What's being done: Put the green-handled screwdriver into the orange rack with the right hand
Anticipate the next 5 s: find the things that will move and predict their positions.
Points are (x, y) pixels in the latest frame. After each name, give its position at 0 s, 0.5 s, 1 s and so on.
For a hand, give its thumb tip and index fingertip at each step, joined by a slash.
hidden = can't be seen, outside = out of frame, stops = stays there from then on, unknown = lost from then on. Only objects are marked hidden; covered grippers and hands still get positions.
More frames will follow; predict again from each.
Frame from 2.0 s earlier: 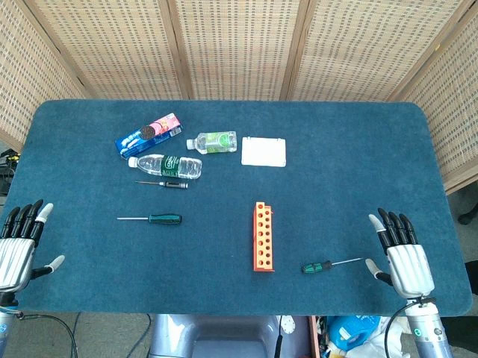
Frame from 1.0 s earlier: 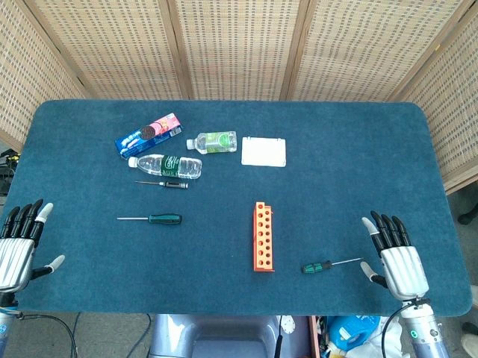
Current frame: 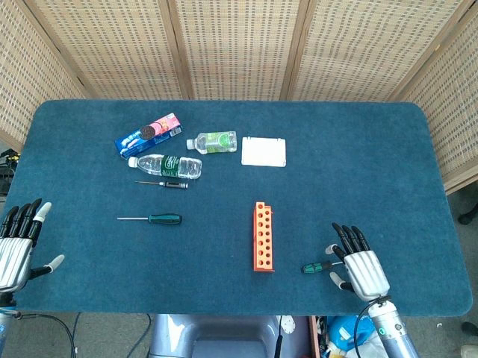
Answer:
green and black screwdriver: (329, 265) (329, 265) (329, 265) (329, 265) (329, 265) (329, 265) (327, 265) (320, 258) (311, 248) (302, 231) (293, 216)
right robot hand: (331, 273)/(326, 252) (327, 277)/(324, 260) (321, 279)/(318, 262) (317, 277)/(314, 262) (316, 275)/(313, 261) (315, 275)/(313, 263) (313, 274)/(312, 263) (309, 266)/(309, 255) (302, 254)/(305, 242) (296, 235)/(301, 222) (287, 220)/(293, 207)

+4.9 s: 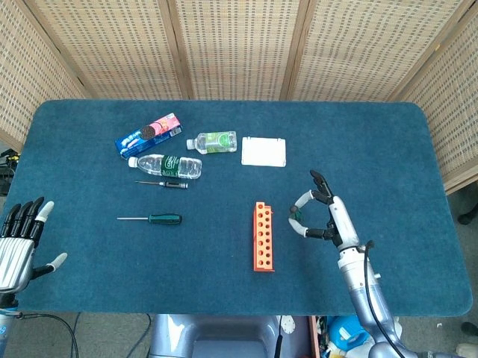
green and black screwdriver: (296, 216) (283, 217) (276, 218) (271, 220) (270, 222) (267, 221) (264, 220) (263, 219) (263, 217) (267, 216) (268, 219)
right robot hand: (289, 219)/(295, 207) (277, 221)/(284, 208) (271, 221)/(278, 209) (267, 222)/(274, 209) (266, 223)/(273, 210) (264, 223)/(270, 211) (259, 222)/(267, 209) (258, 220)/(266, 207) (259, 218)/(267, 204) (263, 217)/(270, 205) (264, 220)/(272, 208)

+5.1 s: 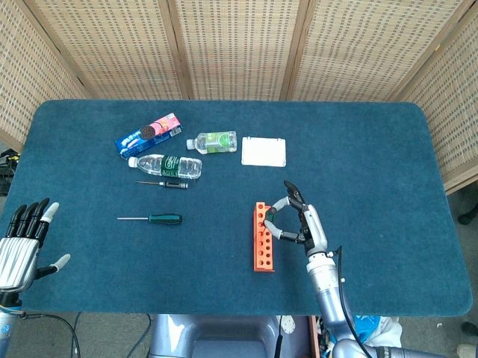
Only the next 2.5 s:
green and black screwdriver: (268, 220) (270, 225) (269, 227) (261, 232) stops
right robot hand: (264, 221)/(272, 209) (266, 227)/(273, 216) (266, 230)/(273, 218) (266, 232)/(270, 216) (270, 230)/(273, 213) (290, 233)/(291, 208)

